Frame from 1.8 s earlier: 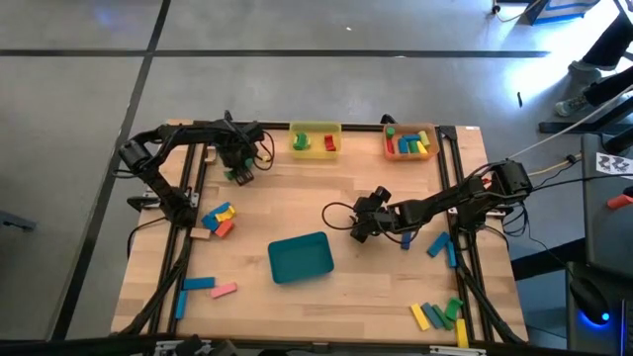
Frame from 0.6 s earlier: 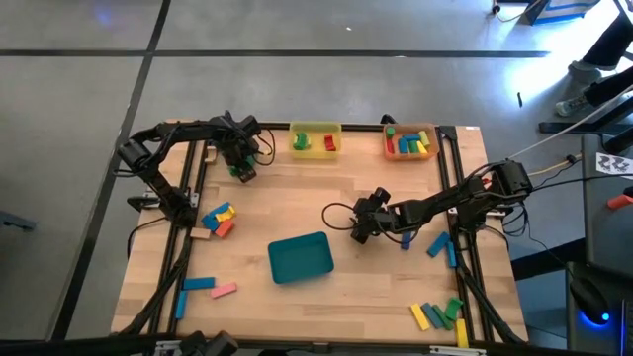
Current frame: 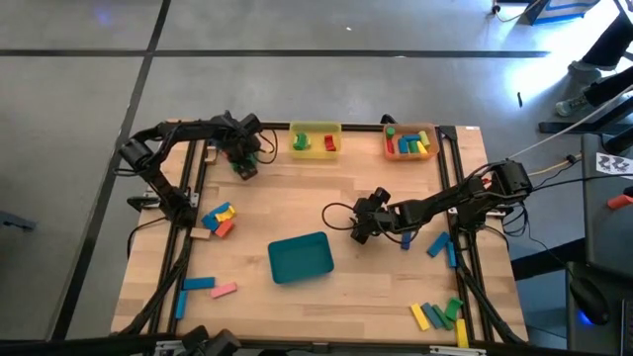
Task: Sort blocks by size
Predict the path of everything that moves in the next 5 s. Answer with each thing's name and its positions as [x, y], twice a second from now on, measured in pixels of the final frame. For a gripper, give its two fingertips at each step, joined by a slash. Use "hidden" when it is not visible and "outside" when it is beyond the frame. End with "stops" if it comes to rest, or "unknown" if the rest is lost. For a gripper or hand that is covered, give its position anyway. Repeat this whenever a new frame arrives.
green arch block: [238, 167] [237, 163] [237, 163] [237, 163] [237, 165] hidden hidden hidden [319, 149] stops
robot's left gripper: [239, 161]/[244, 170] [242, 155]/[247, 164] [241, 152]/[246, 161] [243, 157]/[247, 165] [245, 159]/[248, 164] [246, 155]/[248, 161] [287, 128]/[291, 134] [308, 130]/[311, 136] [306, 129]/[312, 139] [272, 120]/[279, 132] [230, 131]/[240, 140]

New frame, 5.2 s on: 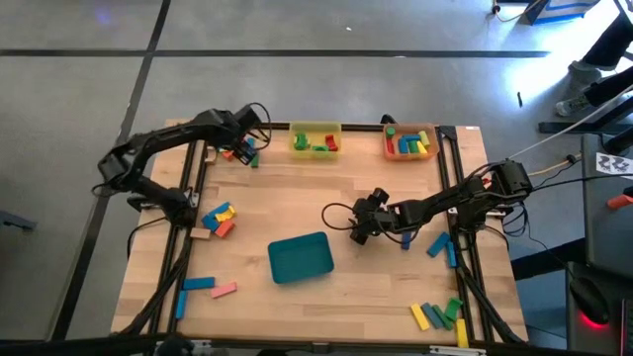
orange-red block: [230, 152] [230, 152] [231, 153] [232, 155] hidden [271, 126] [295, 128] [306, 132] [309, 146] [302, 147] [302, 147]
robot's left gripper: [229, 138]/[238, 147] [229, 147]/[236, 157] [231, 150]/[238, 157] [235, 156]/[237, 158] [235, 153]/[236, 155] [272, 129]/[273, 131] [298, 129]/[299, 131] [304, 137]/[306, 139] [298, 132]/[303, 140] [257, 114]/[263, 123] [238, 121]/[244, 129]

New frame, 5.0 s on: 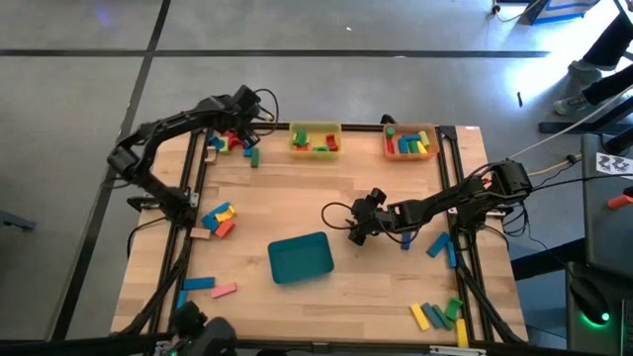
red arch block: [236, 142] [236, 142] [237, 145] hidden hidden hidden [304, 144] stops
robot's left gripper: [238, 121]/[244, 129] [235, 133]/[238, 142] [240, 138]/[242, 146] [241, 145]/[241, 147] [255, 137]/[255, 138] [291, 120]/[292, 122] [302, 129]/[303, 132] [293, 128]/[296, 138] [248, 117]/[254, 126] [229, 128]/[236, 133] [224, 137]/[231, 141]

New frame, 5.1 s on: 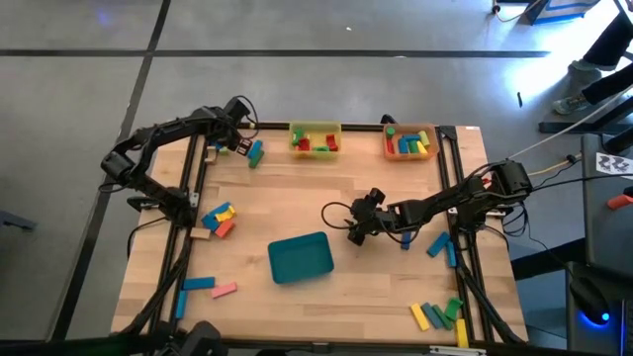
yellow arch block: [224, 145] hidden hidden hidden hidden hidden hidden hidden hidden [288, 122] [292, 125]
robot's left gripper: [224, 138]/[231, 142] [224, 141]/[231, 145] [225, 146]/[231, 149] [224, 146]/[231, 150] [223, 143]/[230, 147] [226, 150]/[232, 153] [236, 154]/[241, 158] [238, 155]/[240, 156] [247, 146]/[248, 147] [280, 127]/[282, 129] [301, 132]/[302, 135]

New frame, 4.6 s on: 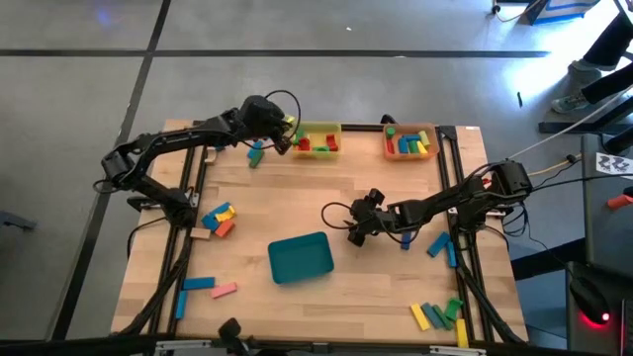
yellow arch block: [288, 122] [293, 126] [298, 131] [301, 135] [301, 140] stops
robot's left gripper: [286, 125]/[288, 127] [302, 136]/[303, 138] [301, 139]/[302, 142] [297, 139]/[300, 144] [277, 129]/[282, 138] [238, 122]/[248, 127] [231, 129]/[241, 133] [233, 131]/[242, 134] [236, 132]/[238, 133] [252, 130]/[253, 131] [272, 136]/[273, 137]

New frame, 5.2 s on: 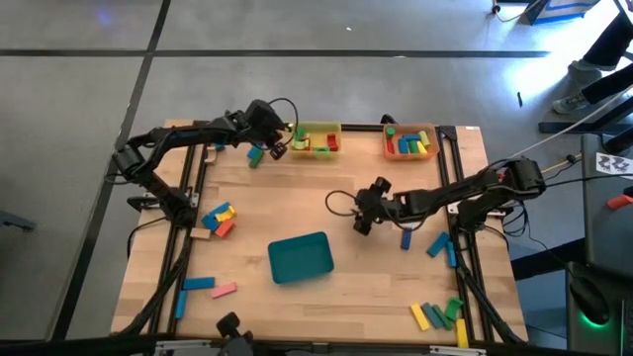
red block: hidden [295, 123] [305, 129] [316, 135] [322, 138] stops
blue arch block: [218, 144] [218, 144] [218, 144] [218, 144] [218, 144] [218, 144] [218, 144] [217, 143] [217, 141] [253, 135] [290, 129]
robot's left gripper: [280, 135]/[281, 137] [300, 128]/[301, 129] [317, 132]/[318, 134] [312, 128]/[315, 136] [261, 121]/[268, 130] [233, 132]/[240, 140] [220, 139]/[227, 147] [220, 141]/[223, 146] [223, 144]/[223, 145] [249, 129]/[249, 130] [297, 126]/[297, 127]

